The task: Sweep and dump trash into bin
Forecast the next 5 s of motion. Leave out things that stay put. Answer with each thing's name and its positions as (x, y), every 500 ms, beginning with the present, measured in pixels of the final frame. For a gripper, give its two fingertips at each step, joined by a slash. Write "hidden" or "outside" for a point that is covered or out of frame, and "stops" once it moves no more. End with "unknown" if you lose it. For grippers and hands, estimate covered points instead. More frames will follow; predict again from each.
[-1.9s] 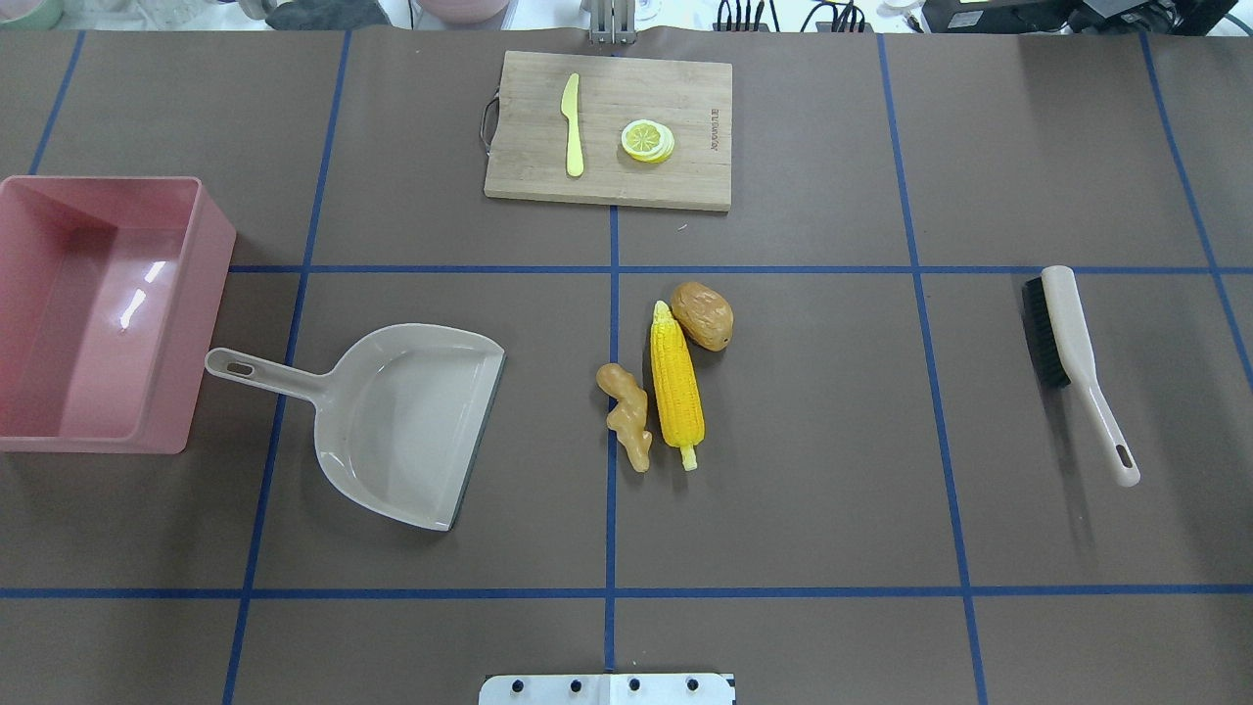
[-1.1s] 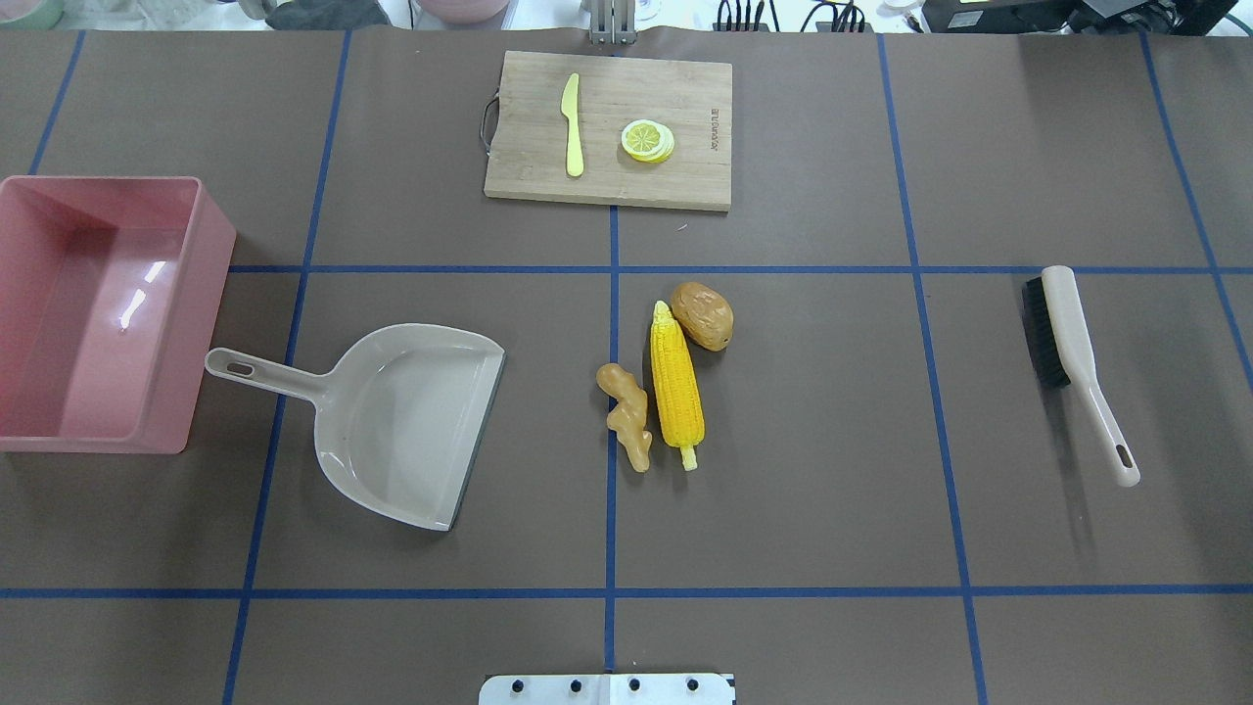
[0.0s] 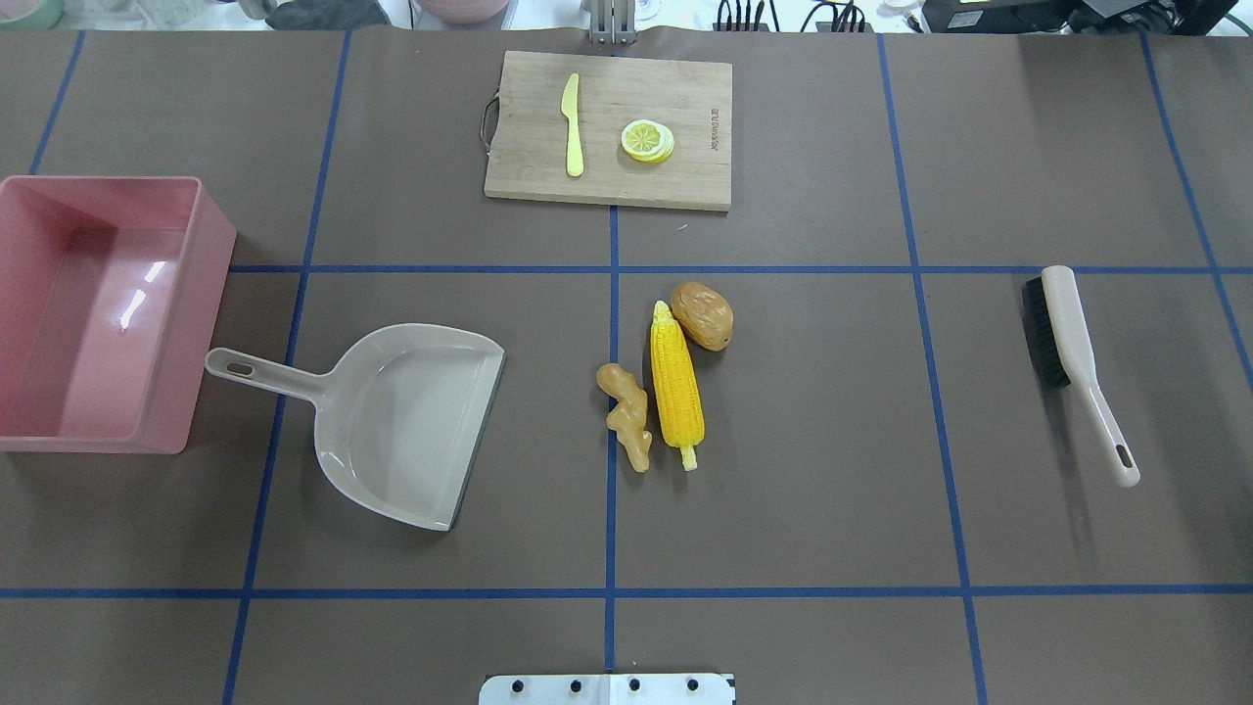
white hand brush with black bristles: (1073, 360) (1073, 360) (1073, 360) (1073, 360) (1073, 360) (1076, 360) (1078, 351) (1062, 322) (1047, 295) (1041, 288) (993, 276)
robot's left gripper: outside outside outside outside/(22, 216) (114, 216)/(146, 288) (214, 260)/(216, 340) (267, 309)/(260, 384) (291, 343)/(277, 416) (295, 358)/(280, 428) (301, 362)/(287, 430) (305, 378)/(296, 421)
robot's right gripper: outside (1241, 348)/outside (1119, 372)/(1192, 379) (1072, 410)/(1148, 421) (1071, 434)/(1146, 443) (1086, 444)/(1112, 447) (1078, 437)/(1101, 439) (1063, 409)/(1084, 410) (1063, 378)/(1084, 378) (1074, 366)/(1094, 366) (1029, 381)/(1046, 375)

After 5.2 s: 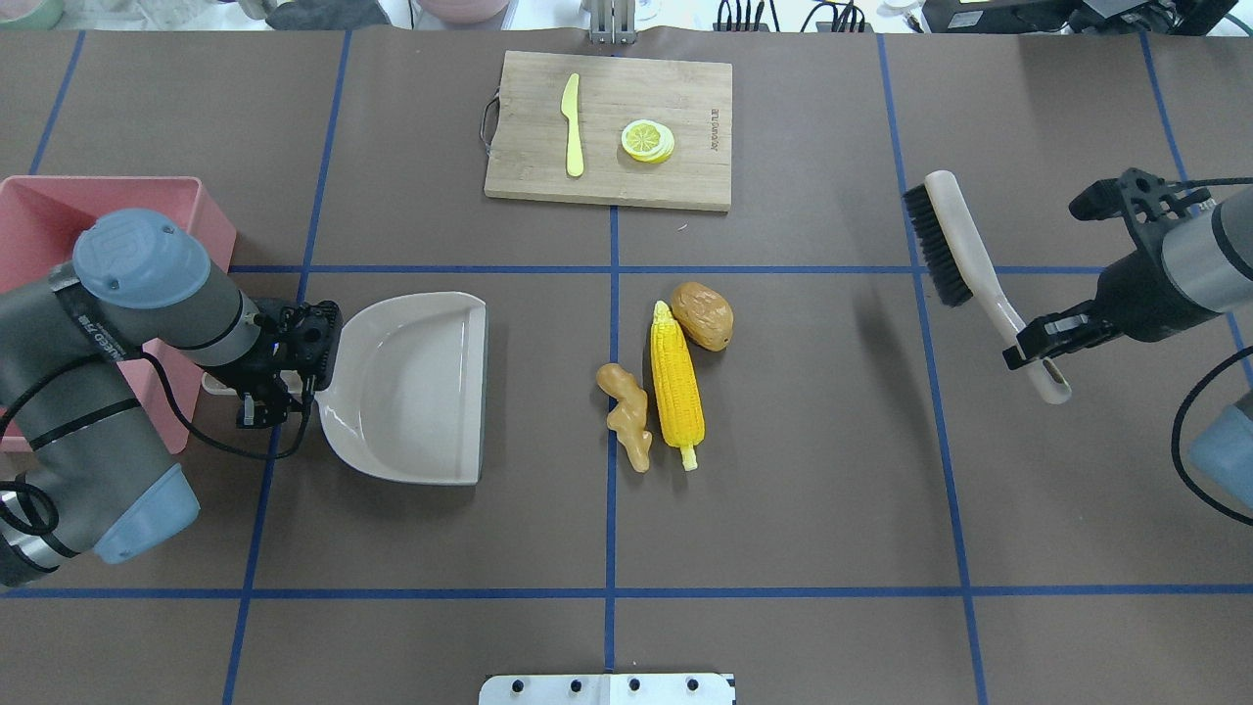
white dustpan: (390, 388) (392, 383) (420, 349) (459, 338) (481, 350) (505, 367) (519, 379) stops
white hand brush with black bristles: (973, 272) (926, 241) (926, 252) (921, 281) (896, 282) (842, 297) (787, 351) (751, 383) (728, 391) (716, 394) (653, 394)
yellow corn cob: (675, 384) (675, 384) (675, 384) (675, 384) (675, 384) (675, 384) (675, 384) (671, 385) (659, 391) (652, 393) (606, 388)
brown potato: (701, 315) (701, 315) (701, 315) (701, 315) (701, 315) (701, 315) (701, 315) (687, 315) (668, 314) (659, 313) (628, 295)
ginger root: (626, 415) (626, 415) (626, 415) (626, 415) (626, 415) (626, 415) (626, 415) (626, 416) (622, 420) (619, 421) (580, 427)
robot's left gripper: (305, 387)/(299, 415) (293, 385)/(288, 409) (318, 353)/(315, 377) (358, 344)/(357, 368) (392, 363)/(390, 386) (408, 381)/(408, 404) (420, 388)/(420, 410) stops
robot's right gripper: (1002, 362)/(1020, 359) (937, 328)/(956, 332) (937, 339)/(956, 345) (943, 369)/(958, 372) (891, 355)/(905, 360) (807, 401)/(823, 408) (788, 442)/(804, 447) (765, 465)/(780, 468) (744, 468)/(760, 471) (697, 488)/(714, 490) (638, 488)/(656, 491)

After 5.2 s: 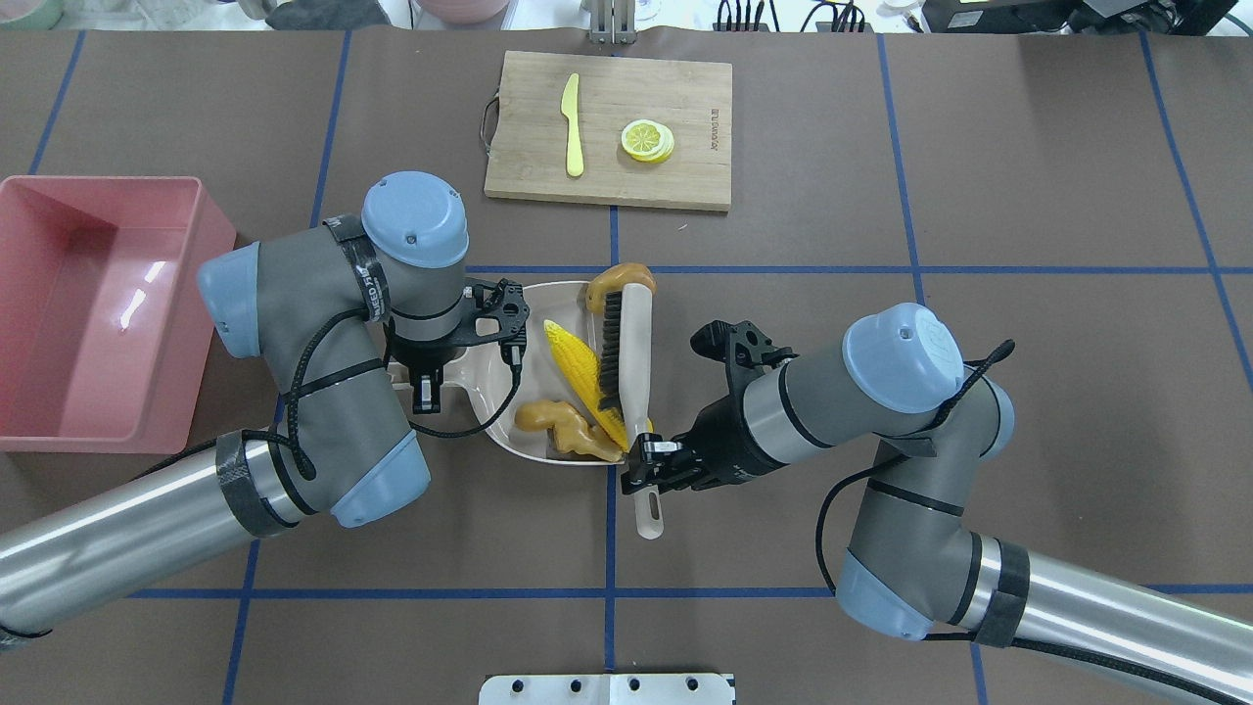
white dustpan: (523, 370) (525, 366) (521, 367) (518, 368) (512, 367) (499, 364) stops
white hand brush with black bristles: (632, 394) (638, 379) (675, 342) (714, 302) (743, 270) (726, 270) (702, 300) (690, 303) (676, 306) (658, 313) (643, 321)
yellow corn cob: (591, 386) (577, 397) (570, 398) (565, 399) (557, 398) (546, 390) stops
brown potato: (619, 290) (619, 286) (616, 286) (613, 286) (610, 286) (605, 284) (605, 284) (605, 284) (601, 285) (588, 289) (572, 293)
ginger root: (568, 429) (555, 431) (549, 431) (543, 431) (536, 429) (526, 423) stops
robot's left gripper: (431, 385)/(431, 407) (434, 384)/(434, 406) (432, 385)/(432, 407) (424, 383)/(424, 406) (412, 386)/(413, 408) (399, 377)/(400, 398) stops
robot's right gripper: (625, 486)/(644, 489) (623, 475)/(644, 479) (700, 413)/(720, 418) (737, 375)/(755, 379) (743, 352)/(762, 356) (730, 349)/(748, 353) (723, 381)/(741, 381) (711, 395)/(728, 395) (699, 387)/(716, 386) (683, 398)/(700, 396) (664, 401)/(682, 400)

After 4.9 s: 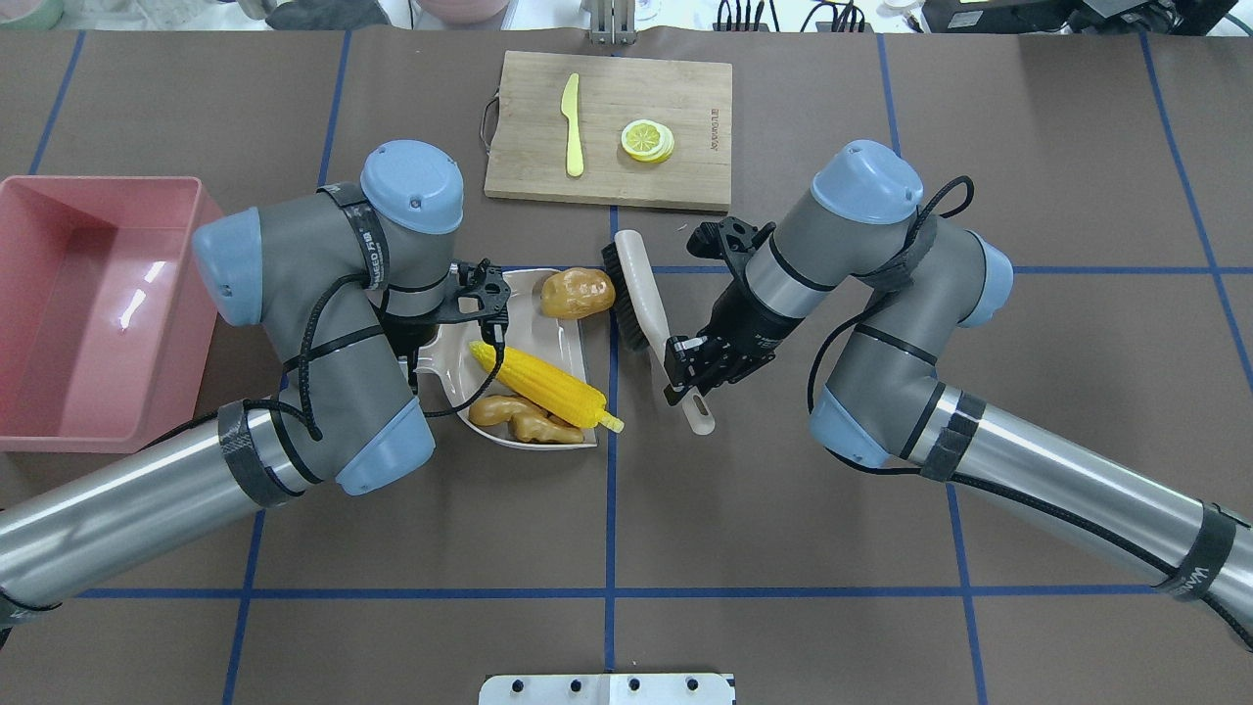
white dustpan: (499, 360) (502, 360) (504, 357) (511, 346) (514, 328) (516, 308) (489, 259) (387, 152) (249, 103) (102, 86) (4, 130)
white hand brush with black bristles: (646, 319) (629, 324) (612, 322) (628, 297) (738, 245) (881, 185) (980, 238) (991, 325) (994, 353) (1001, 359) (1004, 360)
yellow corn cob: (544, 386) (546, 385) (549, 383) (556, 373) (559, 355) (561, 336) (532, 286) (435, 172) (291, 113) (133, 88) (5, 132)
brown potato: (576, 294) (558, 294) (539, 297) (543, 288) (546, 270) (547, 248) (506, 202) (387, 110) (232, 61) (68, 39) hidden
ginger root: (525, 419) (526, 418) (529, 416) (537, 406) (540, 389) (543, 370) (517, 324) (430, 218) (296, 164) (143, 144) (10, 185)
robot's left gripper: (399, 374)/(400, 395) (400, 373)/(401, 395) (405, 370)/(406, 392) (414, 361)/(415, 383) (421, 350)/(422, 372) (427, 334)/(427, 356) (401, 293)/(402, 316) (307, 211)/(311, 233) (153, 147)/(163, 168) (2, 165)/(14, 187) outside
robot's right gripper: (669, 400)/(686, 399) (647, 409)/(665, 408) (621, 407)/(640, 407) (622, 394)/(642, 395) (739, 301)/(759, 306) (877, 224)/(897, 230) (976, 317)/(996, 322) (1002, 424)/(1023, 425) (1001, 431)/(1022, 430) (981, 393)/(1035, 393) (1005, 306)/(1086, 310)

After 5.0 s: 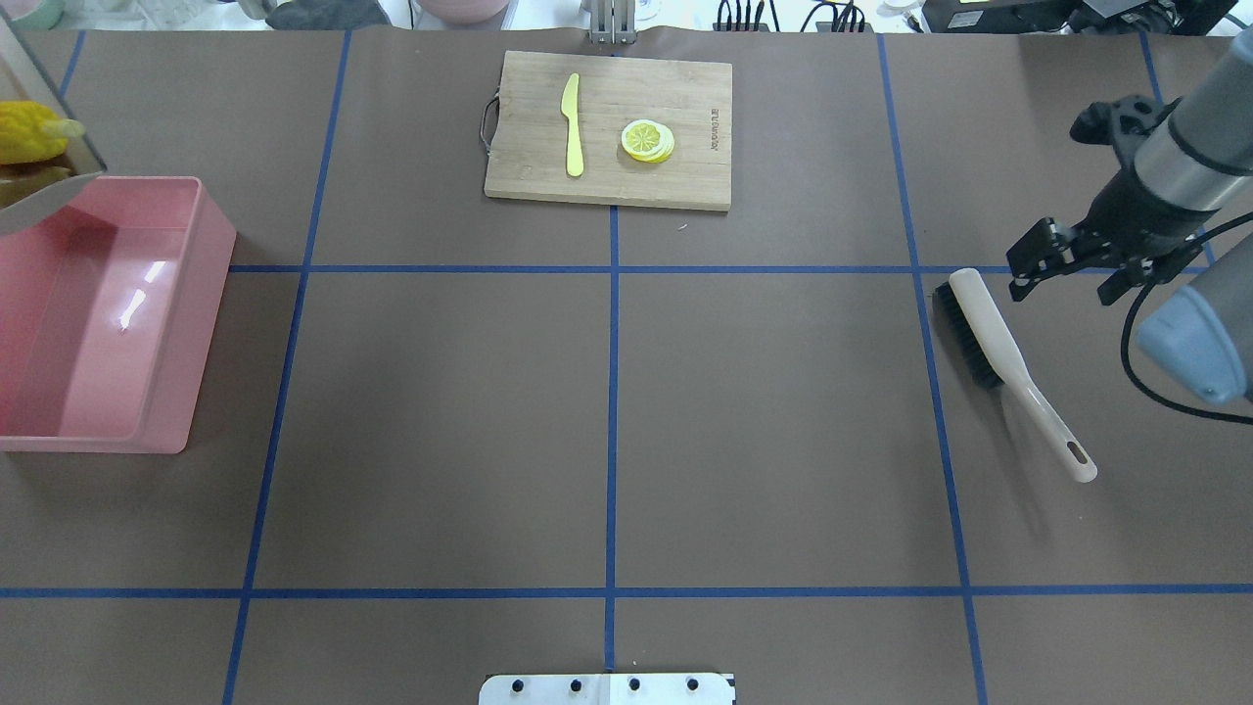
white dustpan: (0, 133) (0, 180) hidden hidden (0, 268) (0, 299) (0, 302) (0, 324) (0, 347) (0, 364) hidden
yellow corn cob: (0, 135) hidden hidden hidden hidden (0, 321) (0, 322) (29, 313) (83, 282) (86, 298) (86, 307)
ginger root: (4, 188) hidden hidden hidden hidden (0, 371) (0, 370) (14, 385) (53, 394) (162, 364) (161, 365)
robot's right gripper: (1011, 302)/(1092, 305) (1181, 244)/outside outside outside outside outside outside outside outside outside outside

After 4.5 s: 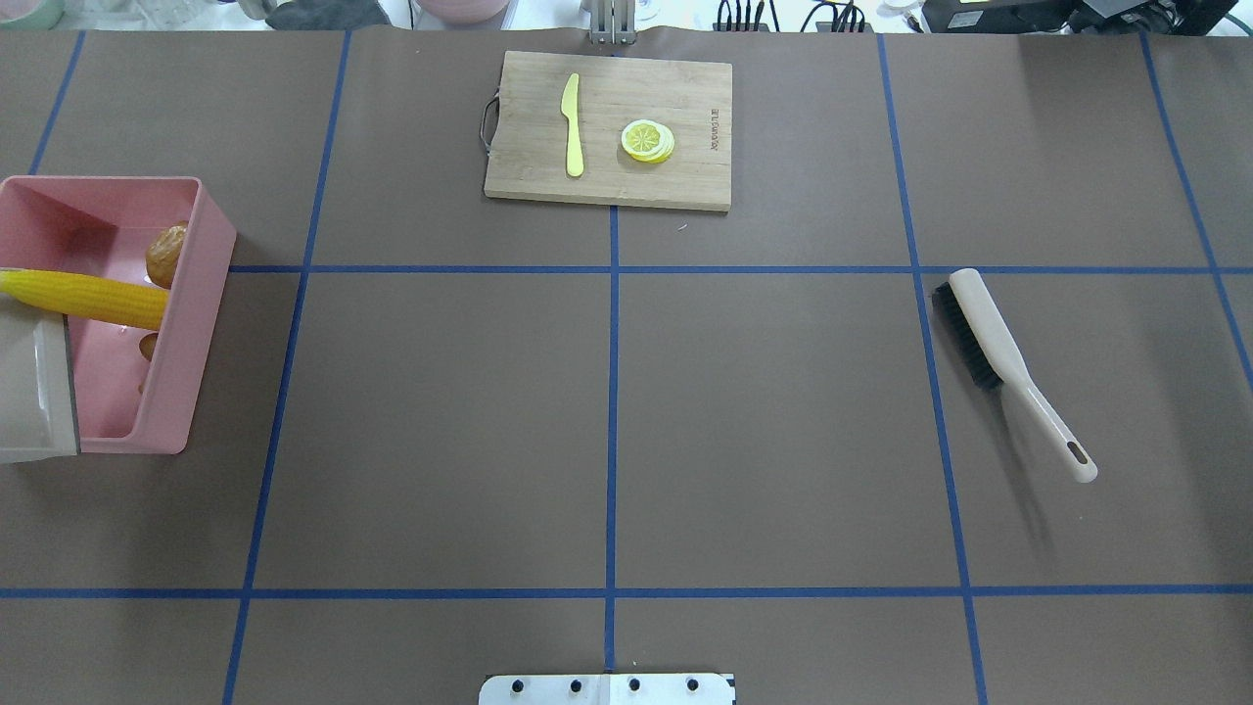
white dustpan: (0, 364) hidden hidden hidden hidden hidden hidden hidden (26, 48) (103, 124) (229, 231)
yellow corn cob: (86, 298) (86, 307) (87, 317) (94, 337) stops
robot's left gripper: outside outside outside outside outside outside outside outside outside outside (98, 313)/(112, 338)

